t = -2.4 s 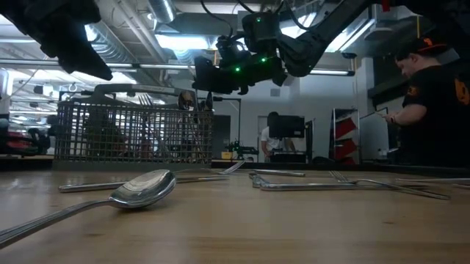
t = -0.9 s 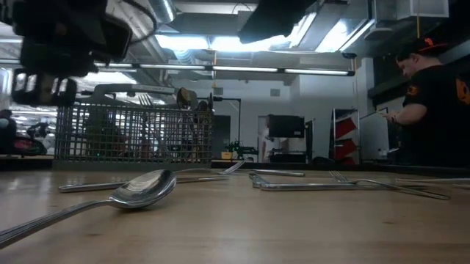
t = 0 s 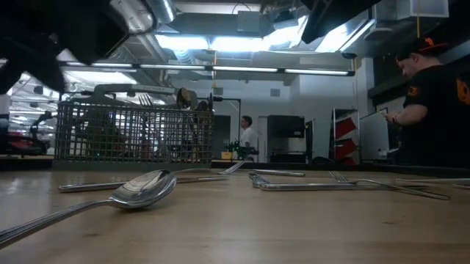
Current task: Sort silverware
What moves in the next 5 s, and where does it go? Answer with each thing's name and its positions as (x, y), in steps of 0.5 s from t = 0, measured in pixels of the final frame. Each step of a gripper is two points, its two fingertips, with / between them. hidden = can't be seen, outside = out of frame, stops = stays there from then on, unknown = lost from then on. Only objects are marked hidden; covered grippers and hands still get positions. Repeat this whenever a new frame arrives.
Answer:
silver spoon: (99, 202) (99, 202) (99, 202) (99, 202) (77, 199) (118, 150) (157, 106) (189, 86) (206, 86) (200, 110) (199, 120)
robot's left gripper: (67, 86)/(89, 64) (68, 175)/(94, 158) (74, 210)/(99, 199) (86, 212)/(108, 203) (66, 220)/(81, 217) (103, 208)/(104, 208) (211, 74)/(212, 73) (226, 33)/(226, 32) (214, 73)/(214, 73) (202, 97)/(203, 97) (202, 101)/(208, 99)
robot's right gripper: (318, 38)/(307, 44) (325, 42)/(314, 49) (325, 42)/(314, 49) (325, 41)/(313, 48) (326, 41)/(314, 49) (348, 52)/(335, 56) (351, 3)/(345, 9) (375, 45)/(370, 48) (363, 87)/(354, 90) (361, 117)/(351, 117) (369, 130)/(364, 131)

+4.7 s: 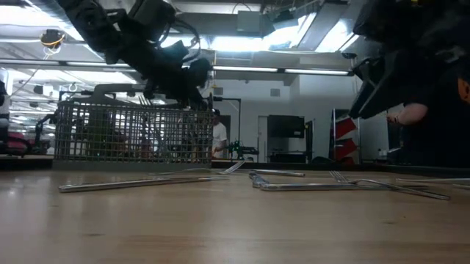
robot's left gripper: (201, 100)/(202, 100) (202, 101)/(210, 97) (195, 35)/(200, 26) (177, 20)/(179, 4) (180, 61)/(184, 45) (196, 83)/(201, 67) (191, 92)/(195, 80) (192, 92)/(194, 81) (192, 92)/(194, 82) (188, 96)/(190, 86) (184, 100)/(186, 91)
robot's right gripper: (361, 119)/(352, 118) (377, 137)/(373, 137) (380, 139)/(376, 139) (374, 135)/(370, 135) (368, 131)/(360, 131) (458, 133)/(455, 144) outside outside outside outside outside

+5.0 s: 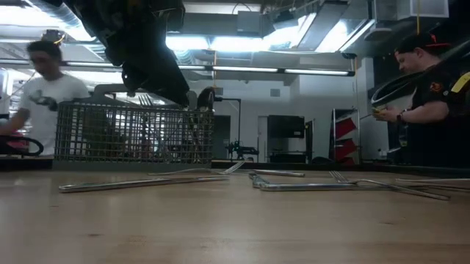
silver table knife: (457, 188) (457, 188) (441, 138) (380, 95) (278, 31) hidden (135, 33) (133, 52) (131, 71) (121, 92) (101, 118)
robot's left gripper: (184, 100)/(186, 91) (177, 94)/(179, 84) (141, 78)/(142, 69) (110, 69)/(114, 60) (85, 81)/(88, 70) (90, 74)/(93, 63) (76, 68)/(76, 56) (62, 63)/(57, 49) (62, 63)/(57, 50) (62, 63)/(57, 50) (84, 73)/(85, 61)
robot's right gripper: outside outside (452, 142)/(456, 144) (354, 85)/(356, 88) (263, 2)/(264, 6) outside/(201, 1) (125, 24)/(128, 26) (129, 66)/(132, 66) (129, 74)/(132, 74) (127, 74)/(135, 76) (155, 24)/(161, 29)

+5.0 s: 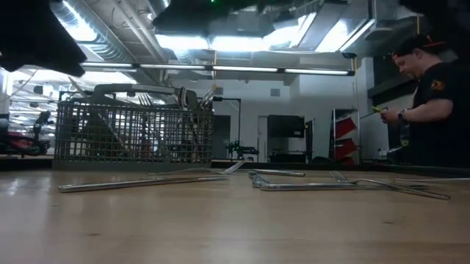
silver table knife: (141, 183) (141, 183) (141, 183) (140, 183) (133, 183) (128, 182) (128, 181) (132, 163) (142, 109) (139, 70) (123, 83)
robot's left gripper: (84, 73)/(85, 61) (146, 83)/(148, 68) (156, 134)/(160, 121) (160, 177)/(166, 175) (156, 181)/(162, 181) (134, 199)/(137, 204) (134, 196)/(135, 197) (146, 164)/(148, 163) (174, 107)/(175, 105) (159, 40)/(161, 40) (138, 52)/(140, 53)
robot's right gripper: (155, 24)/(161, 29) outside outside (362, 22)/(357, 26) (376, 95)/(371, 98) (374, 109)/(369, 113) (377, 110)/(371, 114) stops

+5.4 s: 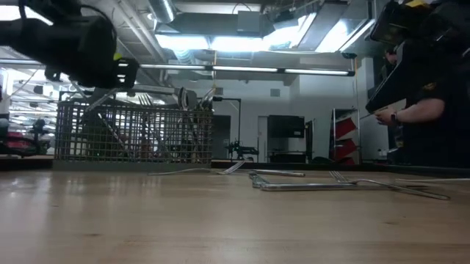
silver table knife: (111, 93) (61, 130) (12, 168) (2, 175) (2, 175) (2, 175) (2, 175) (1, 175) (9, 175) (17, 175) (58, 152)
robot's left gripper: (120, 85)/(122, 85) (120, 86)/(121, 86) (131, 77)/(132, 76) outside outside outside outside outside outside outside (79, 150)/(82, 148)

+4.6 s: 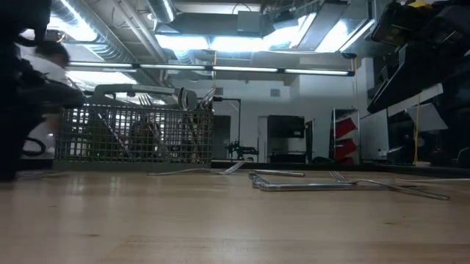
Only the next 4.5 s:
silver table knife: (18, 175) (68, 146) (116, 89) (131, 43) (126, 63) (123, 88) (131, 100) (140, 111) stops
robot's left gripper: (6, 181)/(11, 180) (95, 138)/(98, 136) (139, 69)/(141, 66) (130, 42)/(132, 40) (126, 63)/(128, 62) (123, 91)/(126, 91) (124, 101)/(130, 99) (134, 88)/(141, 84) (164, 56)/(166, 43) (175, 81)/(177, 70)
robot's right gripper: (376, 108)/(370, 113) (376, 107)/(369, 112) (376, 107)/(369, 112) (376, 107)/(369, 112) (375, 107)/(369, 112) (375, 106)/(369, 111) (375, 106)/(368, 111) (371, 98)/(365, 105) (352, 90)/(349, 101) (359, 127)/(366, 137)

